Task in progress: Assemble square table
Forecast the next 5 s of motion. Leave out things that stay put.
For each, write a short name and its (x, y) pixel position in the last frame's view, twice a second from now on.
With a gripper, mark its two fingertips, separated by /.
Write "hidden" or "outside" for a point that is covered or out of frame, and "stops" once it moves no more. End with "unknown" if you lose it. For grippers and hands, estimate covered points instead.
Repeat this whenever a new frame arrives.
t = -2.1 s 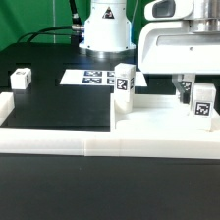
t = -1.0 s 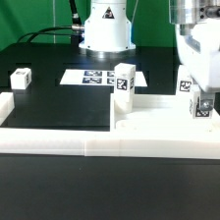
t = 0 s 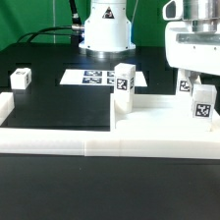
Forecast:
white tagged table leg: (203, 109) (203, 109) (203, 109) (202, 109) (204, 108) (203, 109) (202, 109) (201, 109) (201, 109) (201, 109) (197, 109)
gripper: (201, 99)/outside (188, 101)/outside (187, 102)/outside (194, 102)/(215, 104) (198, 100)/(211, 106) (205, 103)/(206, 110) (203, 102)/(203, 110) (196, 98)/(218, 111) (187, 100)/outside (179, 101)/outside (189, 102)/(210, 104)

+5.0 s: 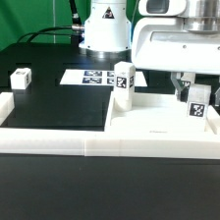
white tagged table leg: (197, 109) (192, 108) stops
gripper: (189, 102)/(210, 104) (184, 101)/(204, 104) (179, 100)/(201, 105) (170, 98)/(211, 107) (170, 98)/(211, 107) (155, 70)/(200, 73) (105, 52)/(152, 52) (101, 54)/(148, 54) (31, 64)/(70, 64) (29, 66)/(66, 67) (6, 67)/(41, 68)

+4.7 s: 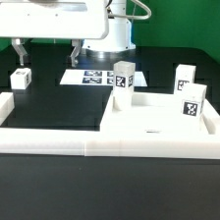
white tagged table leg: (21, 79) (21, 79) (21, 79) (21, 79) (21, 79) (21, 79) (21, 79) (21, 79) (22, 74) (25, 63) (32, 50)
gripper: (29, 67)/(66, 68) outside/(32, 67) outside/(32, 68) outside/(25, 76) (9, 71)/(38, 70) (7, 75)/(36, 74) (4, 78)/(32, 77) (7, 79)/(30, 77) (12, 78)/(24, 77) (13, 72)/(26, 71) (14, 46)/(28, 45)

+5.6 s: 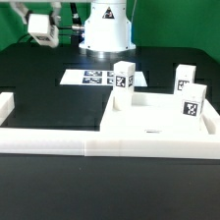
white square tabletop: (157, 115) (157, 115) (157, 115) (157, 115) (157, 115) (157, 115) (157, 115) (157, 115) (158, 115) (156, 115) (151, 115)
white tagged table leg: (43, 31) (56, 45) (77, 47) (109, 51) (113, 60) (118, 76) (120, 87) (120, 92) (122, 97) (121, 99) (114, 100)
white tagged table leg: (123, 86) (123, 86) (123, 86) (123, 86) (123, 86) (123, 86) (123, 86) (123, 86) (123, 85) (120, 86) (115, 86)
white tagged table leg: (184, 89) (184, 89) (184, 89) (184, 89) (184, 89) (184, 89) (184, 89) (184, 89) (183, 89) (180, 88) (176, 89)
gripper: (34, 25)/(51, 25) (46, 35)/(64, 36) (93, 37)/(112, 37) (99, 37)/(118, 37) (107, 46)/(126, 46) (108, 67)/(128, 69) (113, 71)/(133, 73) (113, 77)/(132, 78) (114, 82)/(133, 84) (115, 85)/(134, 87) (110, 85)/(130, 88)

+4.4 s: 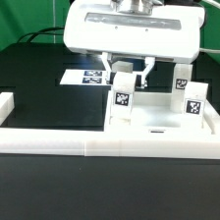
white square tabletop: (158, 114) (151, 115) (151, 115) (151, 115) (151, 115) (151, 115) (151, 115) (151, 115) (151, 116) (157, 117) (165, 118)
white tagged table leg: (194, 107) (188, 108) (188, 108) (188, 108) (188, 108) (188, 108) (188, 108) (188, 108) (187, 108) (194, 109) (202, 109)
white tagged table leg: (122, 99) (115, 100) (111, 101) (111, 101) (111, 101) (111, 101) (111, 101) (111, 101) (111, 101) (117, 102) (125, 102)
white tagged table leg: (122, 85) (115, 86) (115, 86) (115, 86) (115, 86) (115, 86) (115, 86) (115, 86) (115, 86) (119, 87) (124, 88)
white tagged table leg: (181, 88) (176, 89) (176, 89) (176, 89) (176, 89) (176, 89) (176, 89) (175, 89) (175, 89) (180, 90) (185, 90)
gripper: (116, 85)/(135, 87) (110, 85)/(130, 88) (99, 84)/(141, 89) (98, 84)/(142, 89) (85, 63)/(130, 67) (86, 56)/(132, 58) (91, 78)/(137, 81) (88, 93)/(132, 97) (100, 93)/(119, 96) (104, 94)/(119, 100) (116, 92)/(122, 99)

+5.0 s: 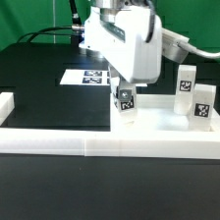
gripper: (116, 92)/(122, 99) (128, 91)/(126, 98) (127, 79)/(143, 94) (119, 82)/(153, 94) (100, 88)/(142, 94) (117, 84)/(143, 87) (122, 84)/(139, 88) (122, 86)/(130, 90) (121, 86)/(130, 91) (116, 84)/(134, 93) (113, 85)/(151, 91)

